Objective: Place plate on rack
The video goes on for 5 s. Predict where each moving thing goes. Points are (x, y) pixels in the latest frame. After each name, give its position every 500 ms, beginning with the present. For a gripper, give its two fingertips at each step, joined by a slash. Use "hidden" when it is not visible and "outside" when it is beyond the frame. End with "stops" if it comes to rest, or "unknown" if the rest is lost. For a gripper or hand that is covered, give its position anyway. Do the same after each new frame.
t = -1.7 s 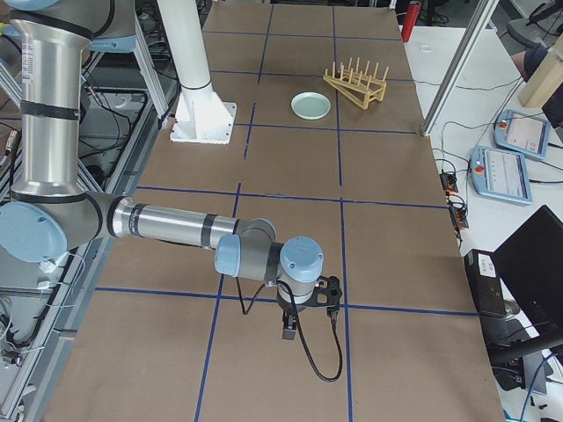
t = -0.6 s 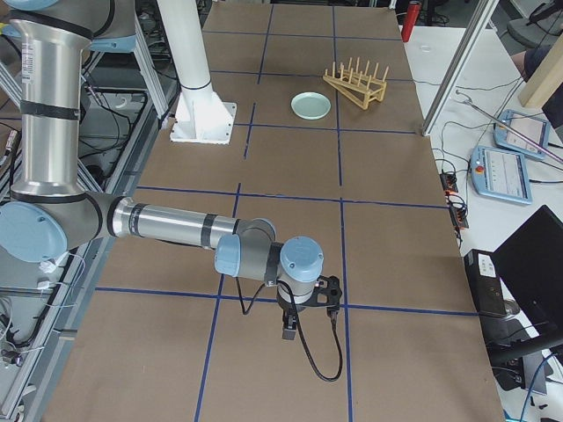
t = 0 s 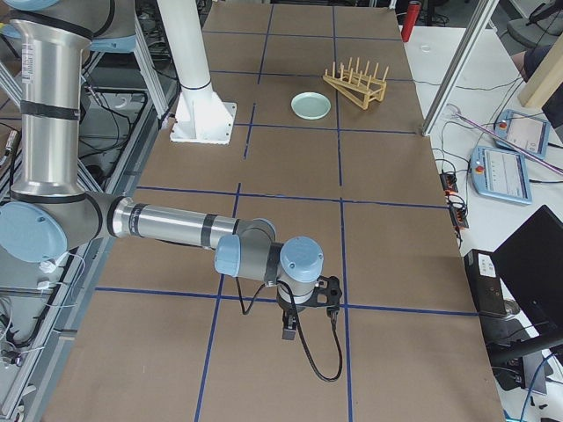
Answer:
pale green plate: (311, 105) (311, 105) (311, 105) (311, 105) (311, 105) (311, 105) (313, 104) (316, 102) (338, 75) (361, 46) (372, 42)
right gripper: outside (320, 40)/(320, 35) (316, 70)/(316, 65) (312, 101)/(312, 96) (312, 110)/(312, 105) (312, 118)/(312, 114) (315, 116)/(316, 112) (320, 107)/(322, 104) (345, 69)/(347, 66) (371, 29)/(374, 26) (379, 23)/(381, 21)

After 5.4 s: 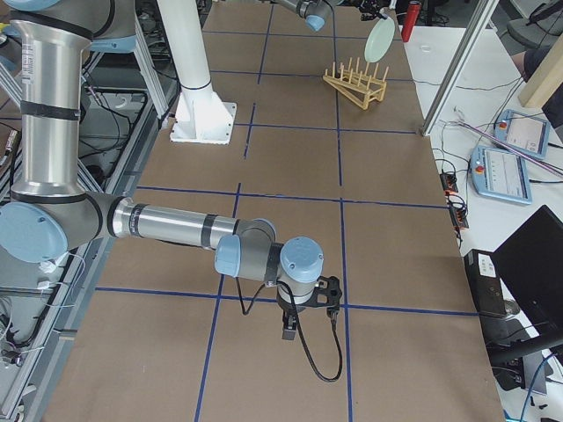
pale green plate: (379, 40) (379, 46) (378, 51) (376, 56) (375, 60) (373, 65) (374, 69) stops
right gripper: (384, 19)/(386, 18) (384, 26)/(386, 24) (383, 32)/(385, 30) (381, 38)/(383, 35) (378, 44)/(381, 41) (376, 49)/(379, 45) (372, 51)/(379, 43) (366, 42)/(372, 34) (362, 28)/(363, 24) outside outside

